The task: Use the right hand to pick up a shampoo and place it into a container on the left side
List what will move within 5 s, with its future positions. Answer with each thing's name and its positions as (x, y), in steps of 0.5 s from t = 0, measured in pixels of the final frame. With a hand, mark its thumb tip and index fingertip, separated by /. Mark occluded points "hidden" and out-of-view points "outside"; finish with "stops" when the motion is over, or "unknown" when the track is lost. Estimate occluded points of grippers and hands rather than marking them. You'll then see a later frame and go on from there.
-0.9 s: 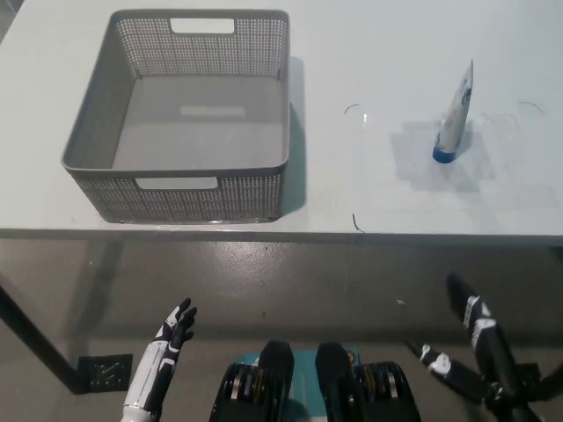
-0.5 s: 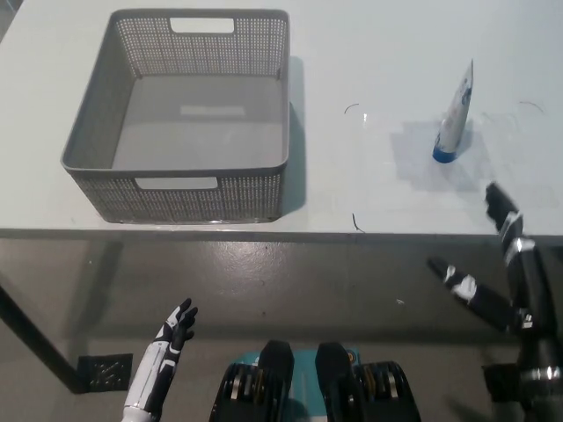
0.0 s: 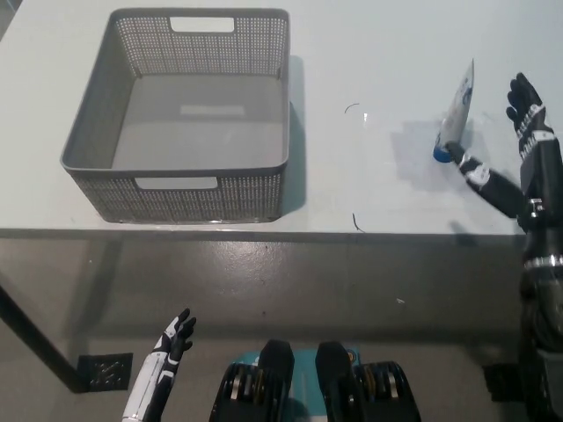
white shampoo tube with blue cap: (455, 116) (455, 116) (455, 116) (455, 116) (455, 116) (461, 124) (464, 120) (412, 36) (288, 11) (209, 36) (185, 102)
left hand: (176, 319)/(188, 309) (176, 324)/(187, 315) (176, 324)/(187, 314) (176, 322)/(187, 313) (179, 309)/(191, 300) (179, 302)/(192, 292) (179, 300)/(192, 290) (179, 298)/(191, 288) (183, 294)/(195, 285) (186, 289)/(198, 280) (188, 284)/(200, 275)
right hand: (448, 144)/(520, 75) (431, 125)/(486, 82) (438, 113)/(487, 84) (435, 101)/(481, 79) (421, 84)/(460, 66) (434, 109)/(442, 82) (438, 105)/(443, 75) (381, 22)/(391, 15) (254, 1)/(260, 0) (178, 20)/(174, 7) (163, 49)/(173, 11)

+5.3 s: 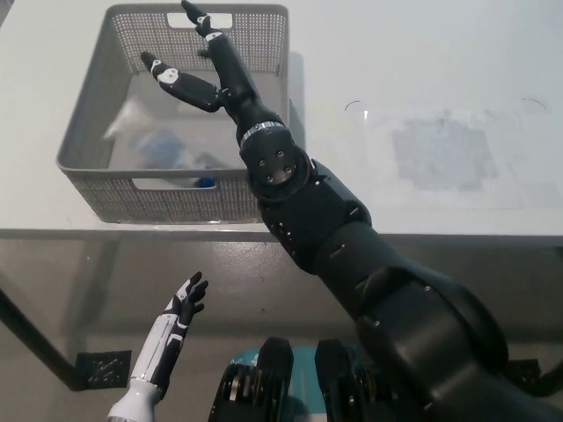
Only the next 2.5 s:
white shampoo tube with blue cap: (158, 148) (179, 170) stops
right hand: (143, 55)/(184, 3) (151, 25)/(209, 0) (262, 0)/(339, 0) (406, 196)/(472, 115) (397, 288)/(442, 224) (390, 309)/(428, 251)

